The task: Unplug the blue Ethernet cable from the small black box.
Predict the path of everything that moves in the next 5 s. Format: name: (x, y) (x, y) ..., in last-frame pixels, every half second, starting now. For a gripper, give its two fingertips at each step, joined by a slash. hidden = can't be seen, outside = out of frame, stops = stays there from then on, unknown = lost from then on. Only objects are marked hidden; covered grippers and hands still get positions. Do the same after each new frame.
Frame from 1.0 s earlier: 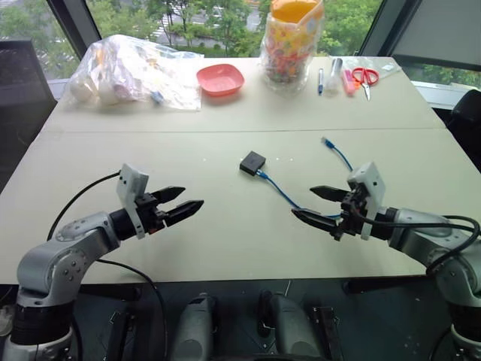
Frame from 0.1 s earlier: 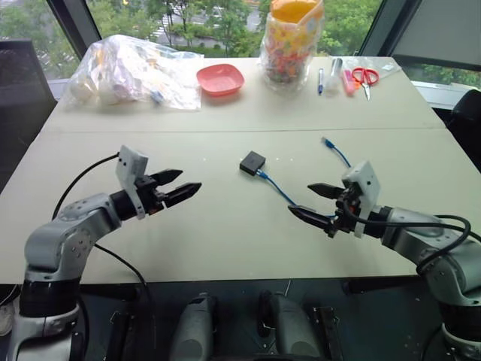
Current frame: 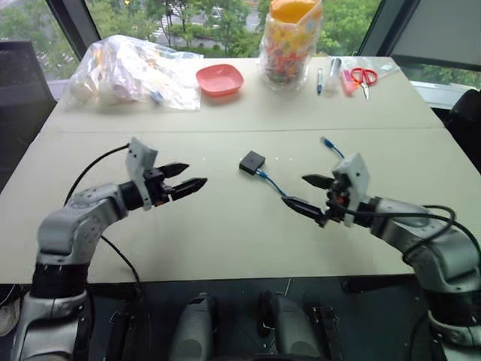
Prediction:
small black box: (253, 163) (254, 157) (256, 151) (248, 136) (240, 132) (240, 131) (225, 102) (235, 112) (239, 113) (237, 112) (244, 114)
blue Ethernet cable: (317, 186) (318, 180) (319, 174) (316, 162) (312, 159) (313, 158) (302, 135) (307, 141) (310, 141) (308, 141) (313, 142)
left gripper: (189, 165)/(208, 179) (188, 154)/(205, 167) (188, 143)/(201, 155) (211, 131)/(219, 139) (238, 123)/(241, 129) (237, 123)/(240, 127) (220, 96)/(223, 93) (228, 105)/(231, 102) (232, 106)/(235, 103) (231, 105)/(234, 102) (238, 108)/(240, 105)
right gripper: (301, 177)/(281, 198) (287, 167)/(274, 181) (273, 158)/(267, 164) (259, 142)/(257, 146) (253, 138)/(250, 145) (262, 126)/(253, 156) (267, 131)/(264, 127) (261, 125)/(258, 121) (260, 123)/(257, 119) (268, 128)/(265, 124) (264, 125)/(261, 123)

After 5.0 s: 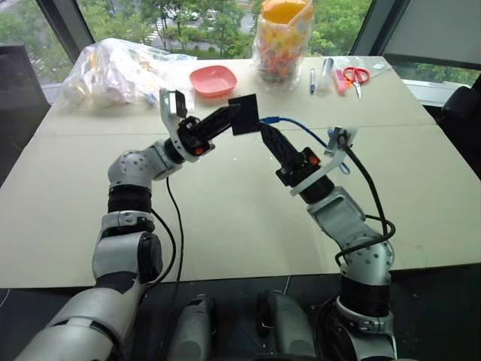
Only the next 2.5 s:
small black box: (244, 114) (242, 116) (240, 117) (241, 120) (271, 140) (274, 157)
blue Ethernet cable: (313, 142) (313, 143) (314, 143) (360, 151) (354, 163) (352, 175)
left gripper: (238, 108)/(240, 105) (236, 109)/(239, 106) (234, 110)/(237, 108) (235, 116)/(239, 117) (267, 133)/(273, 139) (272, 150)/(281, 158)
right gripper: (264, 125)/(261, 123) (264, 123)/(261, 121) (264, 122)/(261, 119) (317, 137)/(313, 137) (310, 158)/(303, 160) (298, 183)/(278, 183)

